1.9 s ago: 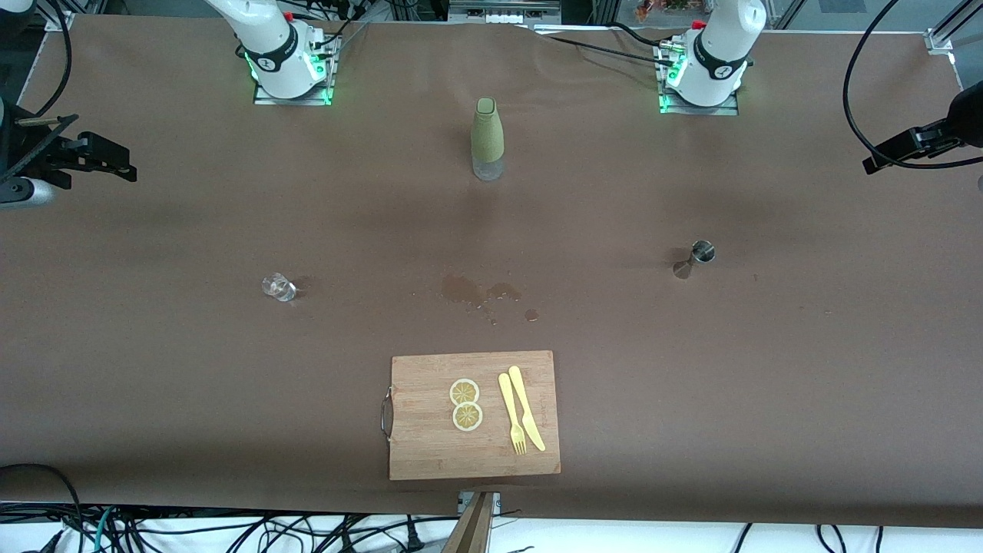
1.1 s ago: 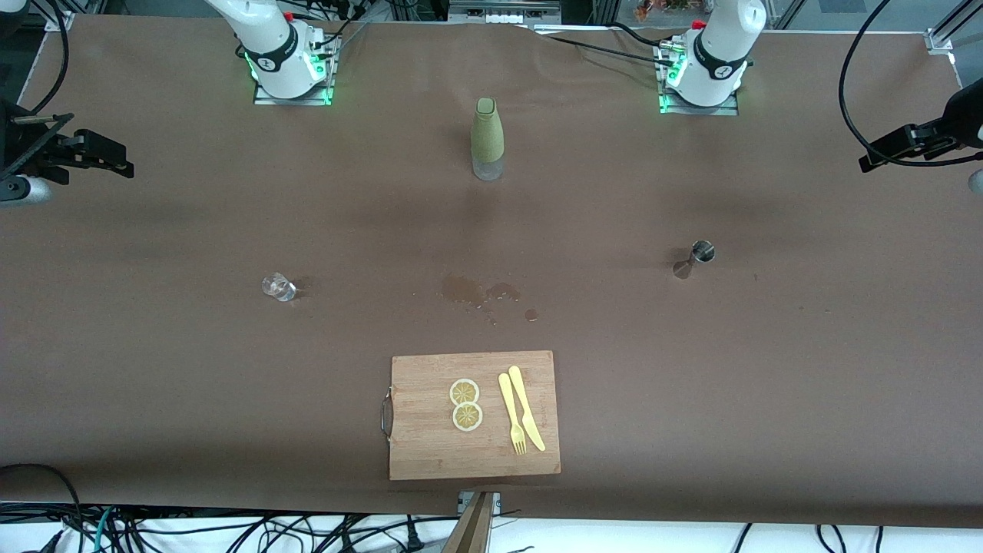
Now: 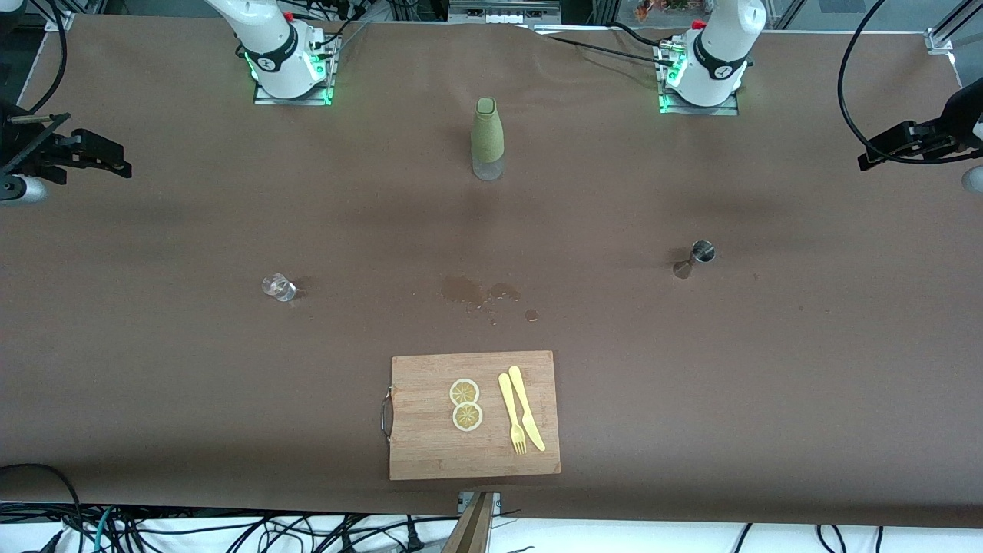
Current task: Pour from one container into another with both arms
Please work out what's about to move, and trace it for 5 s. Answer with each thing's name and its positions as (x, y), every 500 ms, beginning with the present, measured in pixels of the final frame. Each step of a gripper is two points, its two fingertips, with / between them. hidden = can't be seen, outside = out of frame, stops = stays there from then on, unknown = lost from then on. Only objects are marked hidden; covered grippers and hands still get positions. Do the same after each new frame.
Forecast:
robot's left gripper: (862, 164)/(921, 156) (862, 163)/(922, 157) (862, 162)/(922, 157) (861, 162)/(921, 158) (863, 164)/(923, 159) (839, 194)/(894, 191) (812, 212)/(861, 213) (804, 227)/(848, 239) (793, 234)/(825, 259) (774, 237)/(795, 273) (749, 235)/(762, 273)
robot's right gripper: (66, 178)/(126, 172) (67, 177)/(127, 173) (71, 177)/(131, 174) (70, 177)/(130, 174) (70, 177)/(130, 174) (70, 177)/(130, 174) (76, 182)/(135, 176) (126, 230)/(165, 204) (166, 260)/(176, 221) (216, 289)/(214, 247) (245, 304)/(245, 265)

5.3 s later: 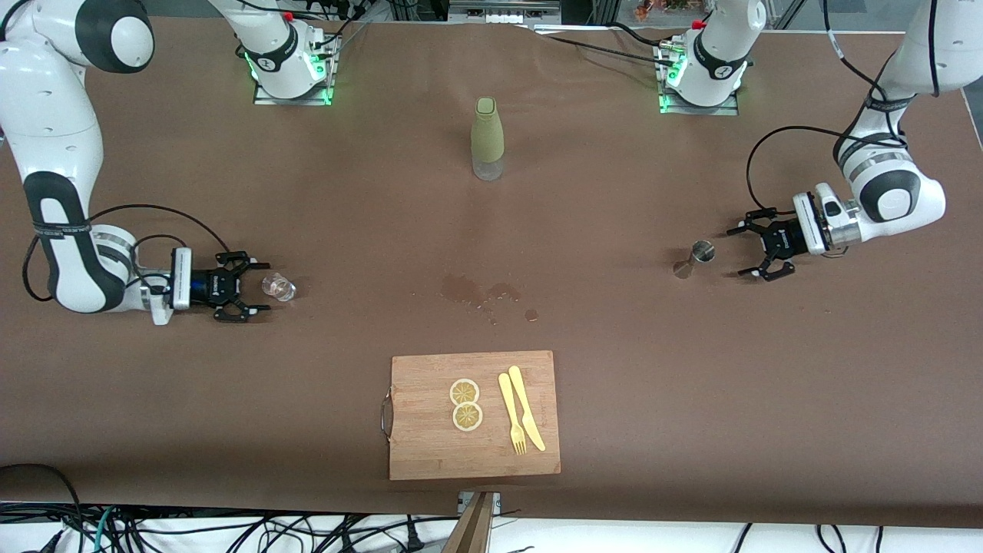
small clear glass: (280, 287) (280, 287) (281, 286) (283, 283) (305, 284) (341, 289) (377, 297) (390, 299) stops
robot's left gripper: (728, 236)/(738, 273) (717, 232)/(724, 270) (709, 246)/(717, 284) (689, 247)/(694, 284) (677, 249)/(681, 282) (677, 250)/(680, 281) (675, 249)/(678, 277) (676, 251)/(678, 274) (677, 256)/(679, 268) stops
robot's right gripper: (269, 305)/(269, 267) (289, 303)/(288, 266) (304, 291)/(303, 275) (308, 283)/(308, 278) (330, 281)/(330, 275) (375, 286)/(374, 280) (413, 297)/(412, 290) (425, 298)/(424, 292) stops

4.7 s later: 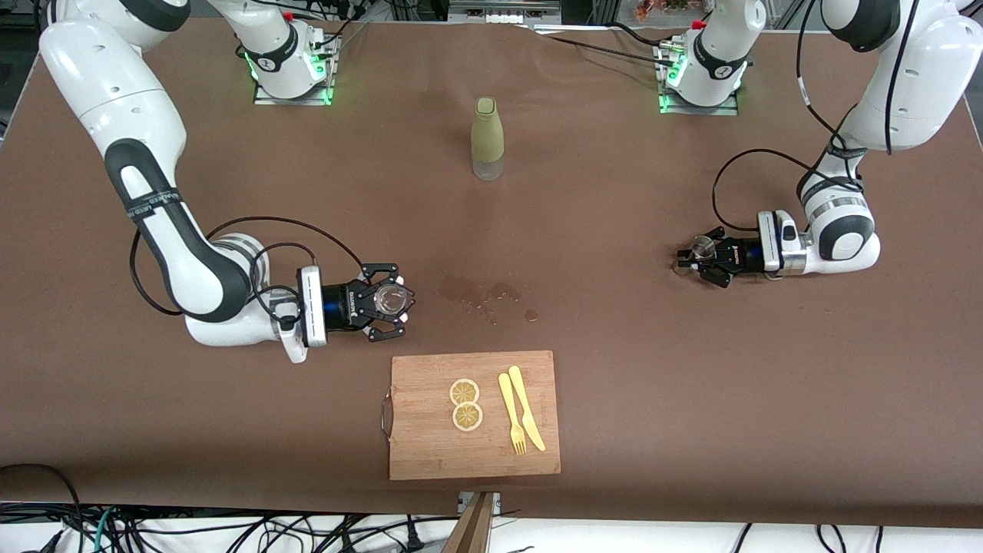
small clear glass: (392, 301) (401, 295) (423, 291) (450, 290) (473, 289) (493, 289) (498, 289) stops
steel jigger: (696, 257) (671, 264) (618, 280) (571, 290) (540, 293) (525, 293) (521, 294) stops
robot's left gripper: (677, 256)/(678, 265) (661, 259)/(662, 268) (601, 286)/(603, 295) (556, 296)/(560, 305) (523, 299)/(527, 308) (508, 297)/(512, 305) (507, 297)/(512, 306) (508, 302)/(513, 310) (504, 299)/(509, 307) stops
robot's right gripper: (424, 300)/(423, 293) (429, 294)/(428, 287) (456, 292)/(455, 285) (477, 294)/(477, 287) (504, 295)/(505, 289) (516, 301)/(518, 295) (514, 305)/(516, 299) (510, 303)/(511, 297) (510, 307)/(511, 302) stops

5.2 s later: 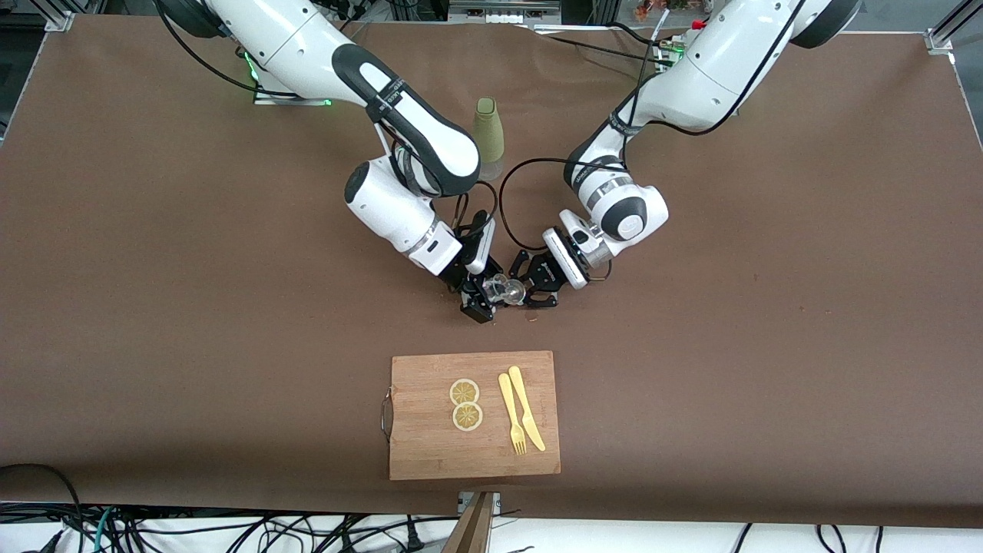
small clear glass: (502, 289) (499, 289) (496, 289) (501, 288) (500, 288) (497, 289) (494, 290) (484, 297) (442, 308) (374, 303) (298, 282)
steel jigger: (513, 295) (513, 295) (513, 295) (513, 295) (513, 295) (514, 296) (516, 299) (528, 305) (560, 307) (609, 299) (667, 285)
robot's left gripper: (500, 298)/(505, 307) (500, 299)/(505, 307) (500, 299)/(505, 308) (500, 300)/(505, 308) (500, 300)/(505, 308) (500, 300)/(505, 308) (501, 301)/(506, 309) (514, 309)/(520, 316) (542, 313)/(549, 321) (591, 307)/(596, 316) (652, 292)/(656, 301)
robot's right gripper: (504, 311)/(505, 306) (502, 311)/(503, 306) (501, 312)/(502, 307) (502, 313)/(502, 308) (503, 312)/(503, 308) (502, 312)/(503, 308) (502, 311)/(504, 307) (499, 314)/(501, 309) (469, 322)/(471, 316) (394, 308)/(394, 302) (324, 284)/(324, 278)

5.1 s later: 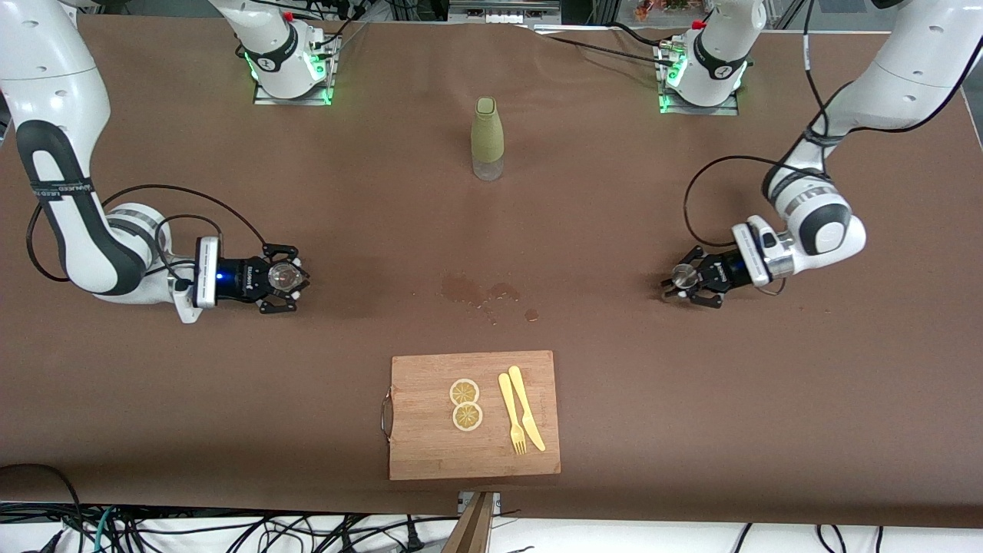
steel jigger: (677, 283) (709, 276) (740, 270) (764, 264) (769, 263) stops
robot's left gripper: (663, 287)/(666, 296) (715, 267)/(717, 276) (737, 267)/(739, 275) (749, 267)/(751, 276) (752, 265)/(754, 274) (751, 261)/(754, 278) (755, 250)/(762, 287) (763, 253)/(772, 290) (792, 257)/(798, 295) (852, 245)/(862, 289) (844, 227)/(869, 272)
robot's right gripper: (316, 282)/(316, 276) (302, 282)/(302, 277) (305, 289)/(306, 284) (308, 292)/(309, 287) (308, 296)/(309, 284) (300, 309)/(302, 271) (258, 315)/(263, 275) (186, 304)/(193, 259) (117, 259)/(128, 210) (98, 230)/(115, 183) (91, 188)/(129, 153)

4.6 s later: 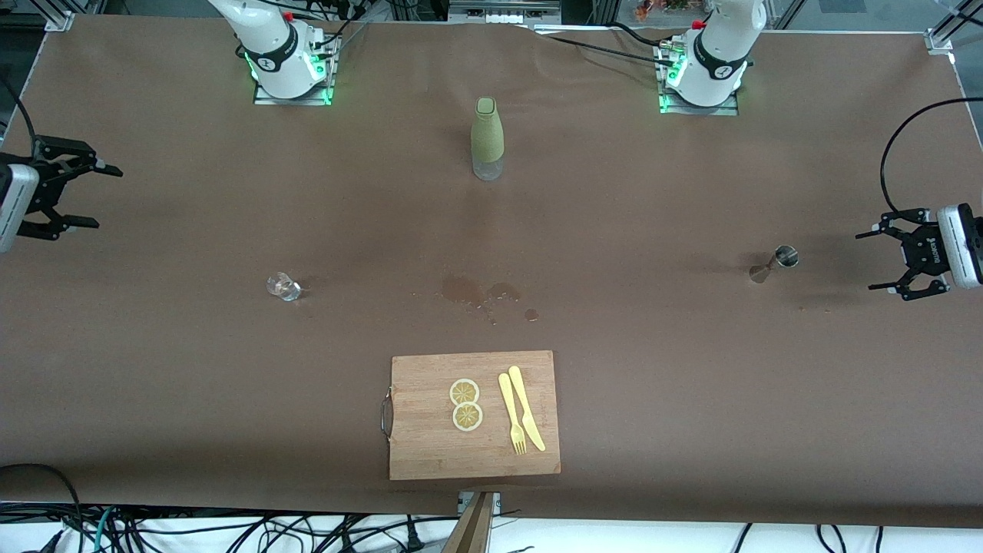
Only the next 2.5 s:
robot's left gripper: (857, 240)/(870, 286) (836, 221)/(865, 264) (827, 192)/(877, 215) (832, 174)/(892, 184) (842, 172)/(905, 180) (844, 172)/(906, 179)
robot's right gripper: (97, 221)/(119, 175) (92, 180)/(137, 152) (104, 169)/(162, 164) (67, 180)/(129, 182) stops

